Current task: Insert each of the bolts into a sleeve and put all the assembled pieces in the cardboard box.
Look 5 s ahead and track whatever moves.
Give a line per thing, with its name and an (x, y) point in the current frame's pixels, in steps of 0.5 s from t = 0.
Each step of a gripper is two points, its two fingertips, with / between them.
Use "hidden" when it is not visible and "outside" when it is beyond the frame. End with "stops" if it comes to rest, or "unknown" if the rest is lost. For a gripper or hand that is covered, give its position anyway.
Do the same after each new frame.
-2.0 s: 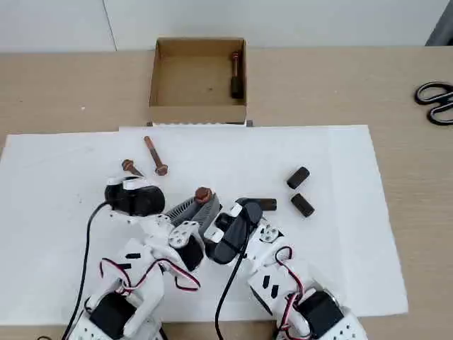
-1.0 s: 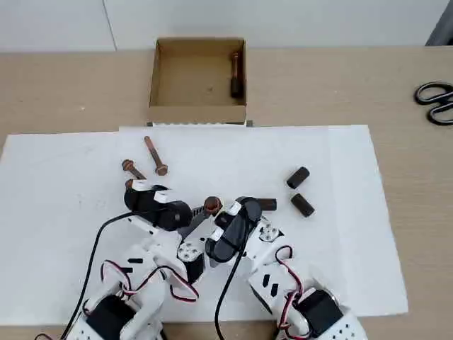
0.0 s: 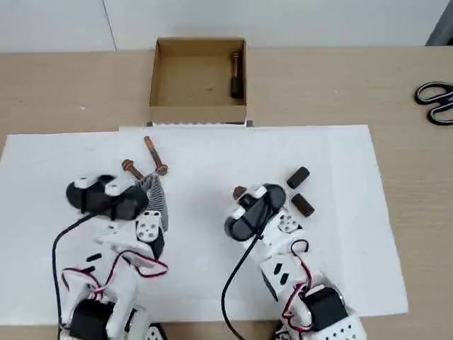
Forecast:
rusty bolt: (246, 205) hidden hidden hidden hidden hidden hidden (226, 88) stops
left gripper: (151, 174)/(157, 174) (150, 181)/(155, 180) (148, 187)/(153, 187) stops
right gripper: (237, 208)/(250, 198) (240, 146)/(253, 139) (242, 85)/(255, 79) (235, 69)/(248, 65) (221, 83)/(234, 80) (217, 79)/(240, 69) (222, 79)/(243, 69) (246, 118)/(253, 97) (253, 188)/(255, 164) (263, 216)/(260, 189) (265, 220)/(262, 194)

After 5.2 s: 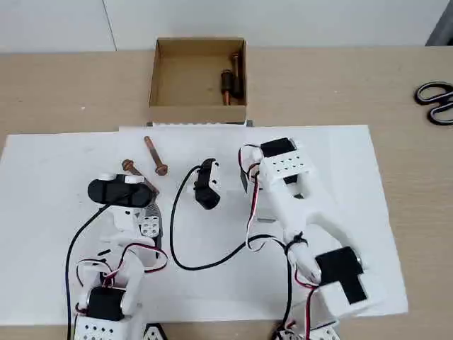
left gripper: (147, 190)/(152, 190) (147, 190)/(152, 190) (144, 191)/(149, 191) (139, 189)/(145, 189) (124, 176)/(133, 176) (110, 156)/(122, 156) (113, 157)/(130, 147) (115, 169)/(134, 158) (120, 172)/(137, 161) (125, 174)/(139, 165) (130, 176)/(141, 169)
right gripper: (265, 220)/(263, 194) (265, 212)/(263, 197) (266, 191)/(269, 176) (272, 181)/(278, 167) (295, 215)/(300, 200) (316, 243)/(320, 227) (338, 246)/(340, 231) stops

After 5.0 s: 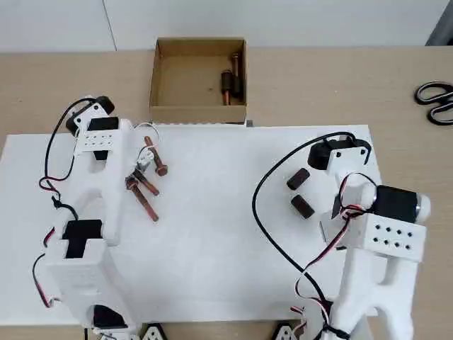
rusty bolt: (140, 177) (138, 158) (139, 135) (146, 120) (139, 131) (140, 158) (153, 179) (187, 187) (203, 193) (205, 189) (207, 186)
black sleeve: hidden hidden hidden hidden hidden hidden (233, 216) (219, 218) (220, 218) (221, 216) (222, 215)
left gripper: (130, 176)/(141, 169) (129, 156)/(139, 149) (129, 132)/(139, 125) (134, 107)/(147, 103) (127, 123)/(145, 121) (127, 151)/(143, 148) (140, 171)/(154, 167) (175, 179)/(189, 175) (191, 184)/(206, 182) (193, 180)/(208, 178) (194, 176)/(210, 174)
right gripper: (338, 246)/(340, 231) (340, 245)/(346, 231) (339, 236)/(350, 226) (337, 216)/(353, 213) (321, 218)/(336, 213) (269, 218)/(284, 210) (226, 219)/(239, 209) (212, 222)/(224, 211) (212, 221)/(225, 211) (213, 220)/(226, 210) (214, 218)/(228, 208)

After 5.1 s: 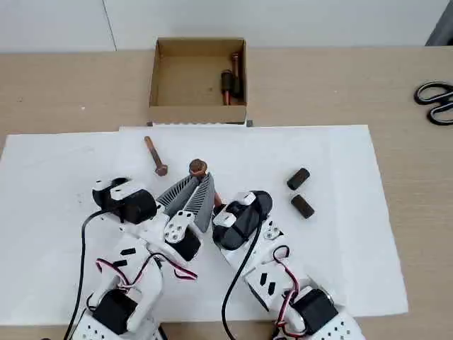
rusty bolt: (207, 185) (214, 197) (220, 208) (222, 213) (222, 215) (225, 206) (253, 174) (255, 97) hidden hidden hidden
black sleeve: (222, 215) (223, 215) (224, 215) (223, 216) (220, 212) (223, 203) (253, 174) hidden hidden hidden hidden
left gripper: (194, 176)/(210, 173) (202, 189)/(217, 187) (209, 200)/(223, 199) (211, 203)/(226, 203) (200, 192)/(228, 212) (155, 170)/(161, 170) (147, 182)/(152, 182) (151, 188)/(156, 188) stops
right gripper: (214, 218)/(228, 208) (215, 219)/(228, 209) (215, 219)/(228, 209) (214, 219)/(227, 208) (211, 213)/(226, 201) (213, 201)/(229, 189) (241, 172)/(258, 161) (245, 100)/(260, 91) (220, 56)/(232, 47) (217, 63)/(230, 47) (217, 59)/(243, 35)

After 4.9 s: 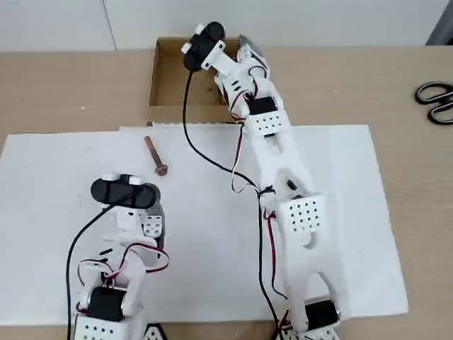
black sleeve: (298, 178) (298, 178) (298, 178) (298, 178) (298, 178) (298, 178) (298, 178) (296, 177) (289, 164) (298, 155) (322, 192)
left gripper: (151, 188)/(156, 188) (151, 188)/(156, 188) (151, 188)/(156, 188) (151, 188)/(156, 188) (150, 189)/(155, 189) (149, 189)/(153, 189) (148, 189)/(153, 189) (148, 189)/(153, 189) (148, 189)/(153, 189) (143, 196)/(148, 196) (127, 182)/(134, 182)
right gripper: (214, 61)/(240, 36) (228, 63)/(253, 40) (243, 106)/(263, 90) (261, 139)/(282, 143) (268, 150)/(291, 158) (276, 160)/(301, 173) (282, 166)/(307, 182) (286, 168)/(305, 181) (282, 157)/(296, 167) (290, 148)/(305, 158) (315, 185)/(330, 194)

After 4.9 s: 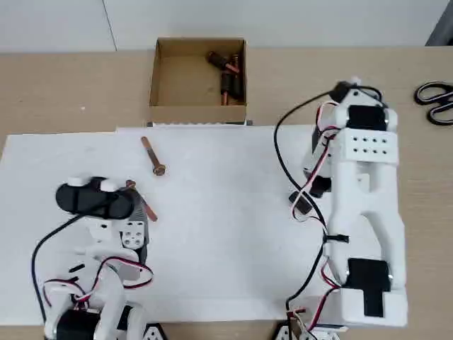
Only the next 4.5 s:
rusty bolt: (142, 200) (142, 200) (142, 200) (142, 200) (142, 200) (142, 200) (142, 200) (141, 200) (141, 200) (130, 168)
black sleeve: (321, 186) (327, 216) (329, 234) (331, 237) (331, 239) (331, 239) (331, 239) (334, 240) (338, 241) hidden
left gripper: (130, 188)/(136, 188) (116, 157)/(129, 158) (121, 181)/(138, 175) (120, 197)/(143, 184) (121, 199)/(147, 186) (122, 195)/(149, 182) (121, 195)/(148, 182) (125, 199)/(146, 188) (130, 204)/(144, 195) (121, 169)/(134, 161)
right gripper: (314, 178)/(329, 188) (319, 209)/(334, 219) (322, 227)/(337, 236) (323, 231)/(339, 241) (323, 232)/(338, 242) (323, 232)/(338, 242) (323, 232)/(338, 242) (326, 233)/(341, 243) (330, 234)/(345, 244) (329, 228)/(344, 237)

